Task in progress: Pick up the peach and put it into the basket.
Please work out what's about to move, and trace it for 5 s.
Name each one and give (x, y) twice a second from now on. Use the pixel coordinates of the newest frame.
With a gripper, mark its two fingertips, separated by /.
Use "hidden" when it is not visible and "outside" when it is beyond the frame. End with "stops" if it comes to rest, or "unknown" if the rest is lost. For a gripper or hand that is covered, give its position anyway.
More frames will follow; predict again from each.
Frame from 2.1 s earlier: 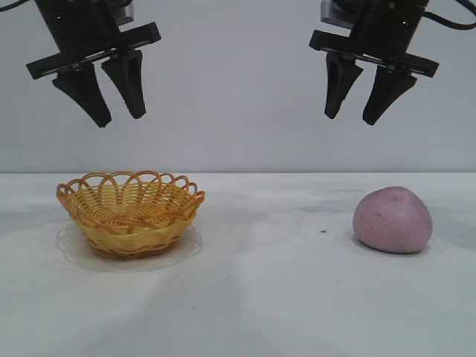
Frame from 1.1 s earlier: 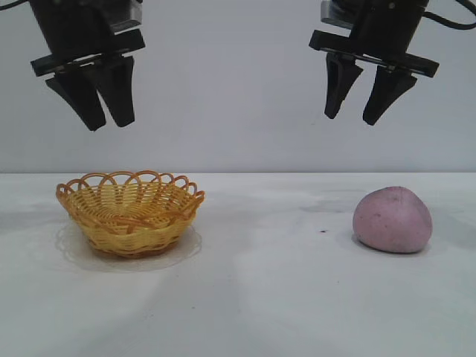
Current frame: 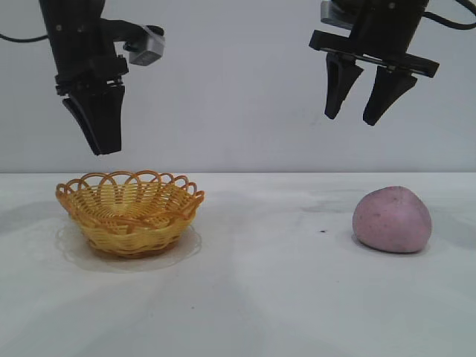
yellow wicker basket: (130, 215) (130, 215) (136, 214) (172, 197) (214, 151) (228, 182) (227, 198) (228, 213) stops
left gripper: (101, 153)/(112, 152) (110, 170)/(120, 169) (115, 193)/(122, 194) (127, 180)/(135, 179) (141, 138)/(153, 132) (143, 182)/(154, 174) (142, 201)/(160, 188) (137, 211)/(172, 191) (109, 194)/(161, 170) (68, 153)/(113, 145) outside

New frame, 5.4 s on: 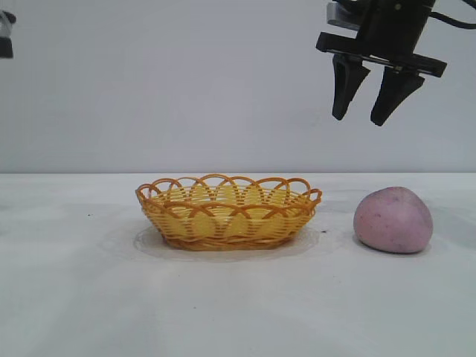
right gripper: (338, 118)/(376, 123) (338, 118)/(377, 124) (339, 118)/(378, 124) (340, 119)/(379, 124) (346, 117)/(385, 122) (351, 107)/(391, 112) (352, 104)/(392, 109) (357, 88)/(398, 96) (367, 114)/(408, 122) (377, 147)/(418, 155) (378, 193)/(412, 198)

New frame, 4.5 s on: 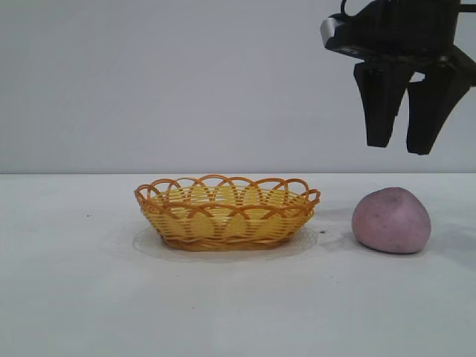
pink peach: (392, 221) (392, 222) (391, 213) (349, 136) (249, 151) (228, 198) (225, 204) stops
right gripper: (377, 145)/(418, 153) (378, 192)/(412, 197) (388, 197)/(401, 192) (344, 117)/(360, 114) (247, 132)/(261, 129) (218, 159)/(245, 163) (228, 160)/(272, 165) (346, 129)/(391, 130) (438, 126)/(458, 127) (462, 102)/(475, 103) outside

